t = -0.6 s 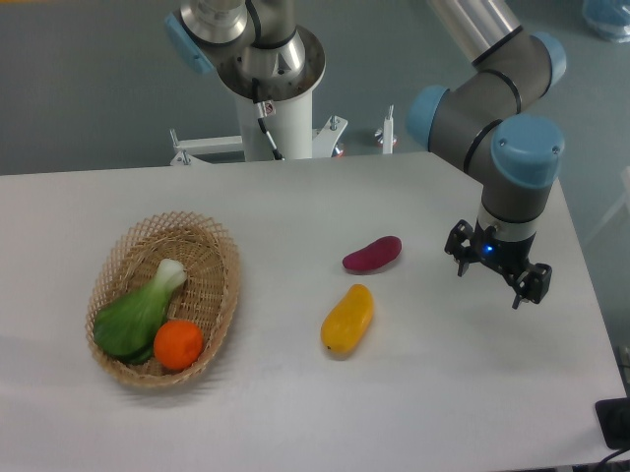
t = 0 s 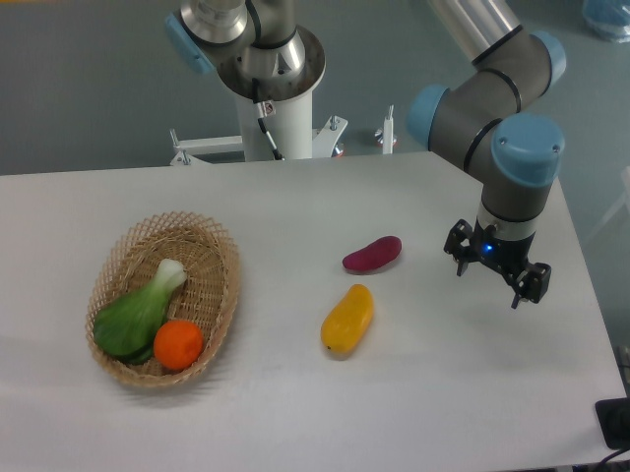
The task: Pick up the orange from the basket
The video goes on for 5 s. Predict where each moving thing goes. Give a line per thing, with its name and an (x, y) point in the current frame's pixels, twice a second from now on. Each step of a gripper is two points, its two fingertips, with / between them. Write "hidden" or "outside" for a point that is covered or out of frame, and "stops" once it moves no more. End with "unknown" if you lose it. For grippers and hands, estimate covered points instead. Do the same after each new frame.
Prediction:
orange: (178, 344) (178, 344) (178, 344) (178, 344) (178, 344) (178, 344) (178, 344) (178, 344) (178, 344) (176, 346) (202, 347)
gripper: (517, 303)/(466, 274) (505, 298)/(455, 270) (469, 297)/(420, 271) (442, 300)/(395, 273) (410, 322)/(359, 297) (344, 340)/(293, 314) (253, 349)/(203, 321) (211, 346)/(164, 318) (196, 348)/(150, 321) (186, 350)/(157, 334) (199, 349)/(173, 335)

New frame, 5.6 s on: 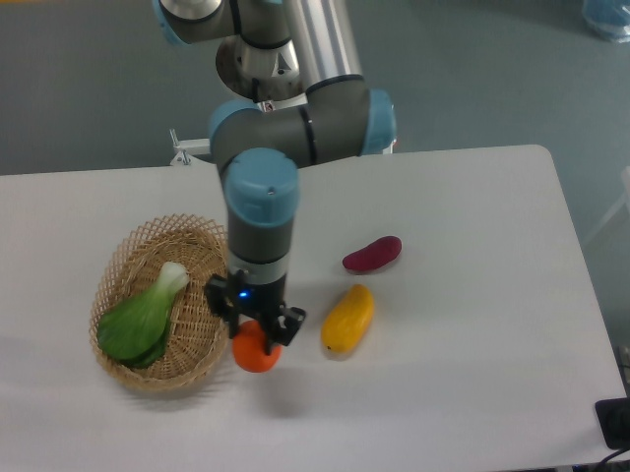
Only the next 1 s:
orange: (257, 347) (348, 339) (414, 330)
gripper: (265, 348)/(236, 336) (360, 345)/(329, 334) (432, 330)/(400, 318)

